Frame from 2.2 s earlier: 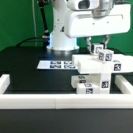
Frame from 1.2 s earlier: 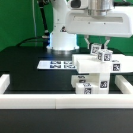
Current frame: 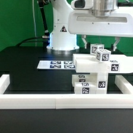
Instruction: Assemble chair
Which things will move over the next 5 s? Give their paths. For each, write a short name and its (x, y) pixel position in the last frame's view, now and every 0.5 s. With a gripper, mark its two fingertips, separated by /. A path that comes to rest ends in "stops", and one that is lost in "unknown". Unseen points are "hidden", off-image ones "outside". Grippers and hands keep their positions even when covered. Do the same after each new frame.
gripper: (90, 49)/(111, 50) (89, 50)/(110, 49) (89, 51)/(107, 48) (94, 50)/(102, 49) (93, 50)/(102, 50) (93, 49)/(103, 50) (89, 49)/(108, 51) (89, 51)/(108, 50) (89, 52)/(105, 49) (88, 53)/(102, 49) (92, 52)/(99, 51)

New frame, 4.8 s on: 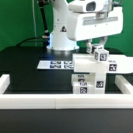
gripper: (91, 52)/(99, 50) (92, 51)/(100, 51) (91, 51)/(100, 51) (92, 51)/(101, 52) (89, 50)/(105, 52) (90, 50)/(111, 51) (90, 51)/(109, 50) (90, 53)/(105, 49) (94, 52)/(100, 50) (93, 52)/(101, 51) (93, 51)/(102, 51)

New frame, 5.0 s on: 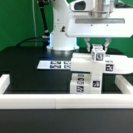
gripper: (93, 51)/(102, 51) (93, 51)/(102, 52) (90, 51)/(110, 51) (90, 52)/(108, 50) (90, 53)/(105, 50) (94, 52)/(101, 51) (93, 51)/(102, 51) (93, 51)/(102, 51) (94, 51)/(103, 52) (92, 50)/(106, 52) (89, 51)/(110, 51)

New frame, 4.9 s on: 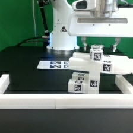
white chair assembly: (96, 70) (96, 70) (96, 70) (95, 70) (94, 70) (92, 70) (91, 70) (91, 70) (91, 70) (92, 70) (97, 71)
white cube nut with markers: (97, 50) (97, 50) (97, 50) (97, 50) (97, 50) (96, 50) (96, 50) (96, 50) (96, 50) (97, 50) (106, 51)
gripper: (89, 50)/(110, 51) (89, 52)/(107, 50) (89, 53)/(104, 50) (93, 52)/(100, 51) (92, 51)/(101, 51) (93, 51)/(102, 51) (88, 51)/(108, 51) (89, 51)/(107, 49) (90, 52)/(103, 48) (91, 52)/(98, 48) (92, 51)/(95, 49)

